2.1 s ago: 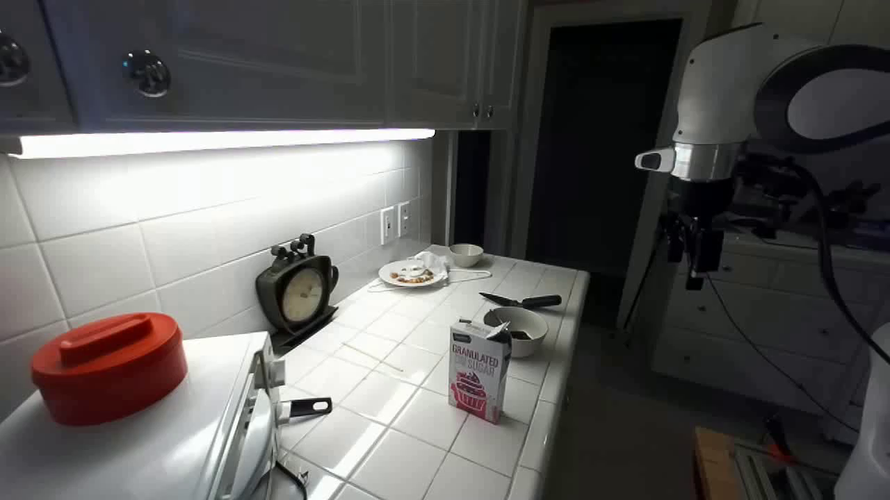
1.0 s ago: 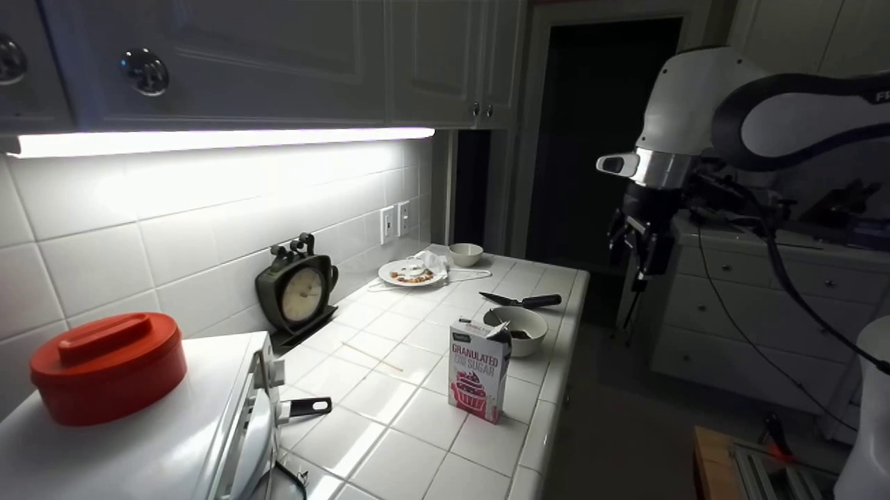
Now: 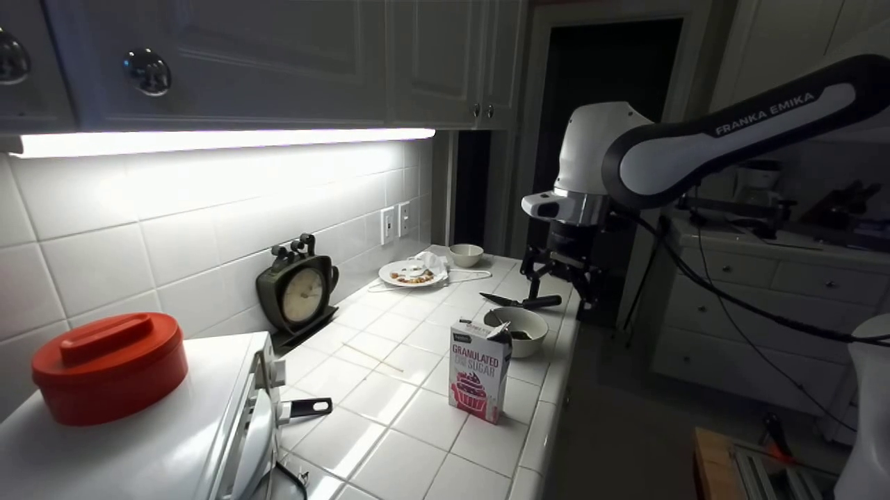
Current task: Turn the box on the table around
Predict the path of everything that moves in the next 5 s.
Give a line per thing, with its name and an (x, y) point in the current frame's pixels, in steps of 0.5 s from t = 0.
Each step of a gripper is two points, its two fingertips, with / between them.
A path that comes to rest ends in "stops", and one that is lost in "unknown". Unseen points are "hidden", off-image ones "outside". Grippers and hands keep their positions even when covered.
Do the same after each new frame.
gripper: (534, 298)/(577, 317) (532, 299)/(575, 316) (500, 318)/(543, 339) (496, 340)/(542, 359) (498, 346)/(544, 366) (485, 322)/(525, 348) (471, 305)/(519, 331) (480, 301)/(530, 314) (484, 308)/(534, 315) (479, 319)/(522, 316) (475, 335)/(507, 318)

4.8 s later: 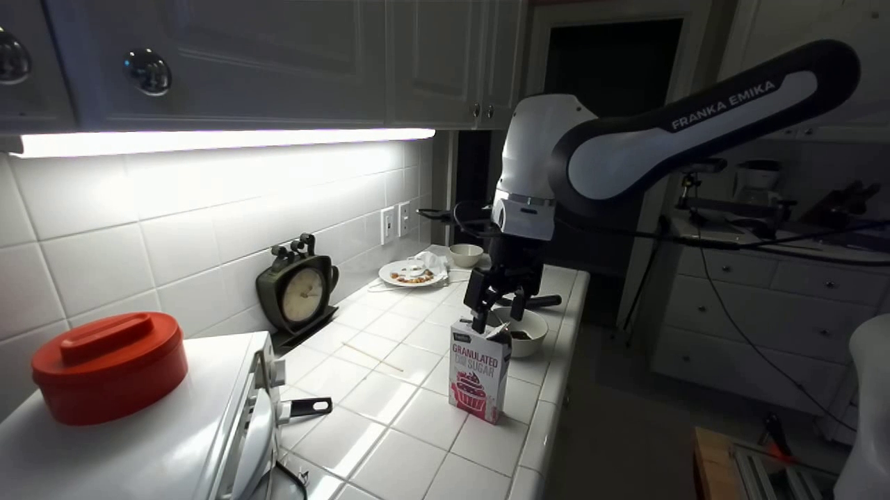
gripper: (479, 329)/(515, 318) (458, 351)/(487, 329) (461, 334)/(486, 309) (466, 325)/(492, 303) (461, 331)/(489, 310) (460, 340)/(489, 319) (462, 348)/(483, 333) (463, 347)/(477, 338) (470, 344)/(486, 339) (472, 346)/(503, 345) (462, 334)/(506, 338)

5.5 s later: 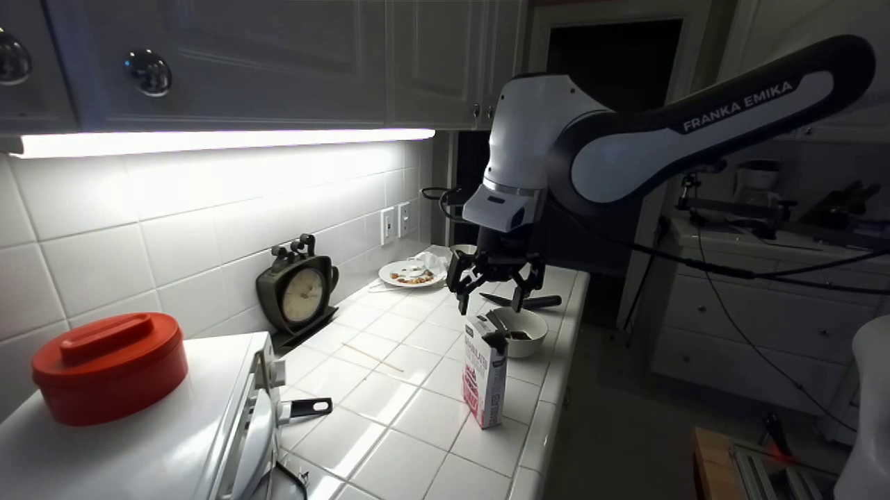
white and pink sugar box: (484, 371) (484, 371) (484, 371) (484, 371) (484, 371) (484, 373) (485, 376) (486, 376) (487, 368) (488, 359) (487, 352)
gripper: (464, 310)/(513, 308) (453, 310)/(495, 304) (451, 326)/(486, 320) (457, 334)/(485, 330) (461, 336)/(487, 331) (464, 337)/(484, 334) (464, 338)/(482, 336) (471, 342)/(491, 341) (477, 334)/(497, 337) (497, 325)/(515, 330) (500, 318)/(515, 327)

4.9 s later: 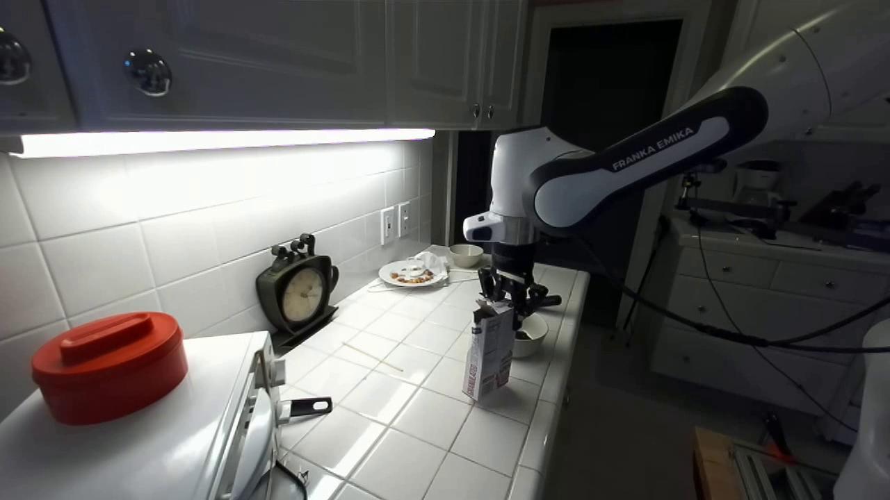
gripper: (500, 319)/(516, 327) (499, 319)/(511, 329) (501, 323)/(509, 335) (509, 332)/(512, 344) (512, 334)/(512, 345) (515, 331)/(514, 341) (515, 331)/(514, 342) (516, 334)/(513, 344) (513, 335)/(504, 343) (514, 334)/(500, 344) (519, 325)/(493, 342)

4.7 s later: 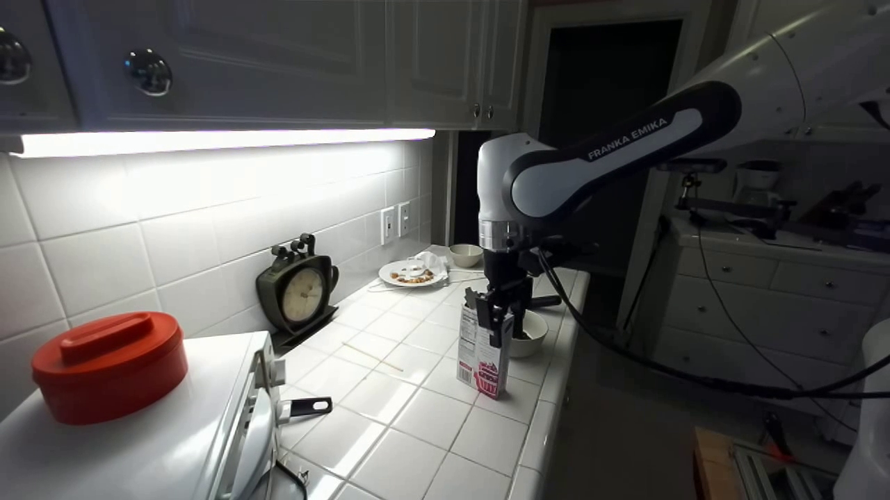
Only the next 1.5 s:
gripper: (516, 332)/(497, 345) (519, 320)/(494, 337) (524, 314)/(507, 327) (535, 328)/(531, 345)

